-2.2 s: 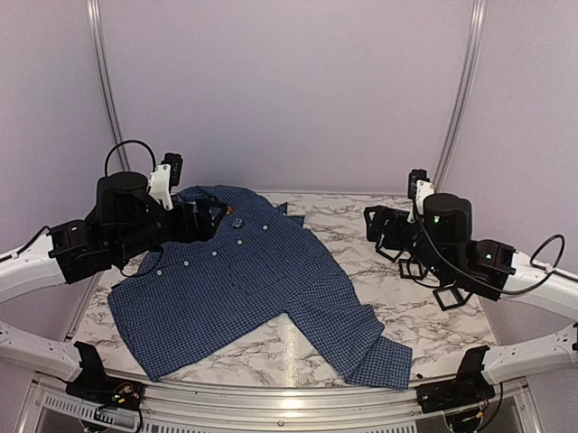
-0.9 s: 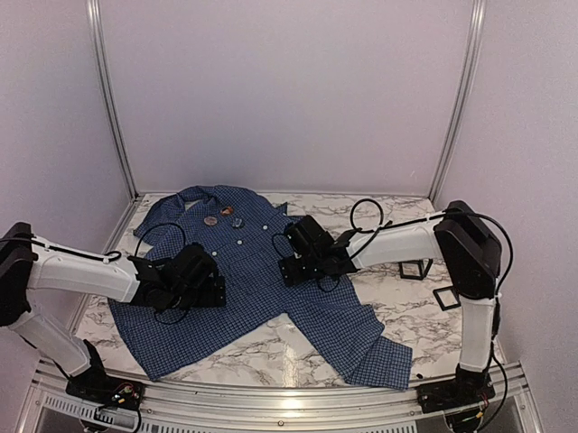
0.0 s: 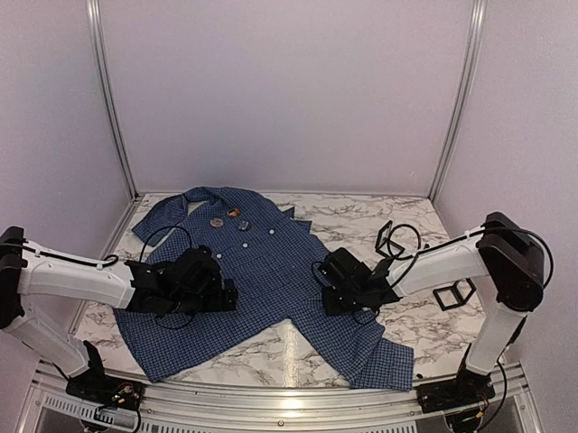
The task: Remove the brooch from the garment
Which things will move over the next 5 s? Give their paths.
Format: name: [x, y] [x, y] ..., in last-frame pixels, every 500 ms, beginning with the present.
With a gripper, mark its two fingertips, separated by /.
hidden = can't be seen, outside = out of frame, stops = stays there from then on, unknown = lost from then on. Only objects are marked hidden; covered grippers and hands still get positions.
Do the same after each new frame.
blue checked shirt: [253, 285] [253, 285] [257, 287] [260, 289] [265, 294] [270, 300] [270, 300] [270, 300] [271, 298] [276, 297] [278, 298]
blue round brooch: [244, 226] [244, 226] [250, 228] [257, 230] [269, 235] [284, 242] stops
red-orange round brooch: [233, 213] [233, 213] [240, 215] [247, 217] [259, 222] [273, 227] stops
pinkish round brooch: [217, 222] [217, 222] [223, 224] [229, 227] [241, 232] [255, 237] [255, 237] [255, 237] [256, 236] stops
left gripper: [237, 302]/[232, 283] [209, 262]/[201, 244] [210, 264]/[202, 246] [212, 266]/[203, 249] [197, 266]/[187, 247] [174, 264]/[164, 242] [186, 268]/[180, 248] [189, 271]/[186, 259] [211, 272]/[211, 266] [248, 289]/[249, 283] [242, 279]/[240, 266]
right gripper: [327, 312]/[325, 296] [336, 313]/[333, 294] [334, 311]/[331, 296] [331, 309]/[329, 298] [339, 313]/[337, 305] [353, 320]/[351, 307] [341, 307]/[337, 285] [327, 308]/[323, 287] [324, 314]/[319, 295] stops

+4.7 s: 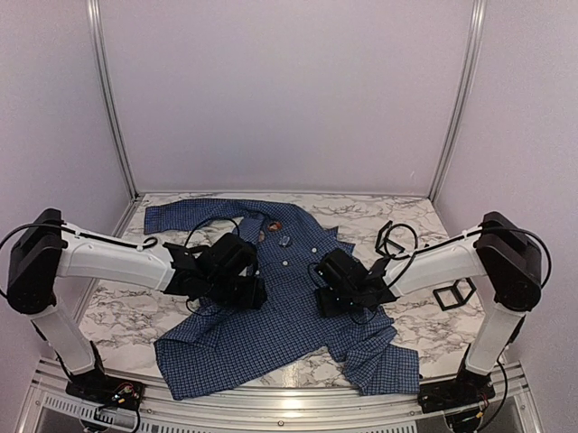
blue checked shirt: [278, 298] [278, 298] [278, 298] [273, 296] [267, 295] [261, 295] [260, 296] [260, 296] [259, 298] [255, 304] [251, 311]
blue round brooch: [284, 241] [284, 241] [284, 241] [285, 241] [285, 242] [284, 244] [285, 245] [285, 245] [284, 247] [280, 251] [276, 261]
red-orange round brooch: [275, 226] [275, 226] [275, 226] [275, 226] [275, 226] [273, 229] [274, 229] [274, 230] [273, 231] [270, 235] [267, 244]
pinkish round brooch: [259, 235] [259, 235] [259, 235] [258, 236] [257, 237] [256, 240] [256, 240] [256, 241] [255, 242] [251, 246] [247, 254]
left gripper: [263, 304]/[264, 297] [226, 264]/[221, 247] [214, 274]/[204, 259] [191, 262]/[183, 251] [165, 244]/[161, 238] [147, 239]/[146, 233] [151, 231]/[148, 218] [220, 257]/[213, 242] [242, 272]/[234, 258] [229, 284]/[224, 277] [217, 293]/[213, 288]
right gripper: [322, 315]/[317, 294] [320, 313]/[315, 292] [320, 313]/[315, 292] [322, 315]/[318, 294] [326, 317]/[322, 296] [329, 319]/[325, 298] [328, 316]/[324, 295] [316, 277]/[314, 255] [315, 273]/[312, 256] [312, 287]/[310, 277] [310, 306]/[309, 299]

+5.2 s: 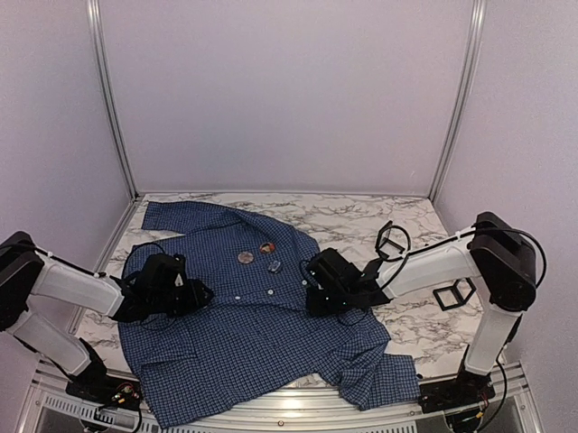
left gripper: [212, 296]/[209, 291] [204, 295]/[198, 286] [222, 268]/[214, 254] [236, 270]/[228, 257] [244, 265]/[237, 255] [250, 264]/[242, 255] [250, 272]/[244, 261] [255, 273]/[249, 263] [259, 275]/[252, 266] stops
right gripper: [310, 314]/[308, 307] [287, 285]/[283, 265] [283, 266]/[279, 248] [286, 273]/[281, 257] [283, 269]/[280, 258] [273, 264]/[274, 257] [263, 264]/[266, 260] [260, 264]/[263, 260] [259, 263]/[262, 259] [257, 262]/[259, 258] [263, 262]/[266, 257]

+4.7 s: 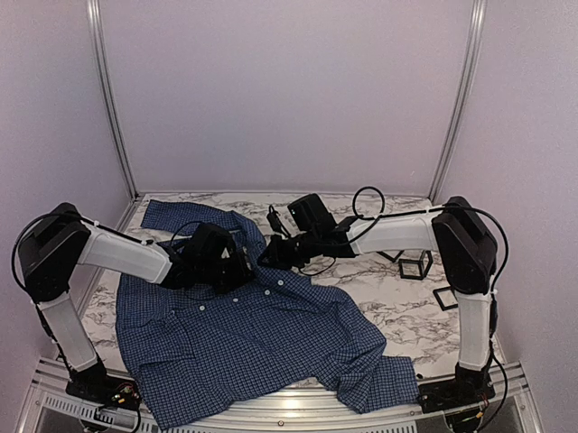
blue round brooch: hidden hidden [254, 270] [256, 268] [260, 263] [264, 258] stops
left gripper: [254, 276]/[249, 267] [255, 277]/[250, 267] [256, 278]/[252, 268] [258, 275]/[254, 265] [263, 271]/[258, 261] [266, 267]/[262, 257] stops
right gripper: [258, 262]/[261, 258] [266, 262]/[268, 257] [274, 262]/[276, 256] [265, 265]/[267, 257] [268, 266]/[269, 258] [272, 266]/[272, 259] [271, 263]/[270, 257] stops

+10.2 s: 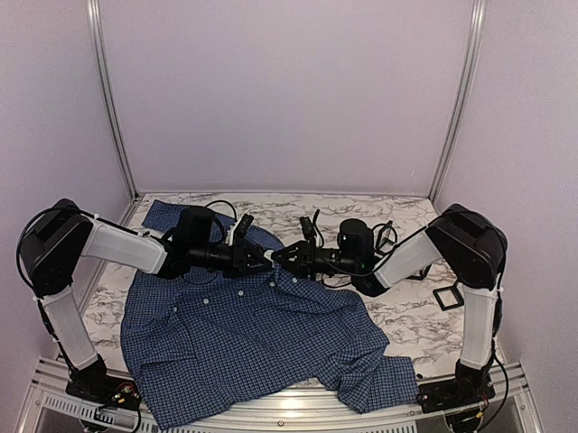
blue round brooch: [268, 255] [268, 255] [268, 256] [268, 257] [268, 257] [266, 258] [264, 260] [263, 261] [263, 260] [263, 262] [263, 266]
right gripper: [272, 259]/[274, 253] [272, 259]/[274, 254] [273, 260]/[274, 255] [273, 262]/[275, 257] [274, 264]/[275, 258] [271, 266]/[271, 259] [271, 269]/[271, 262] [274, 273]/[274, 267] [274, 269]/[274, 263] stops

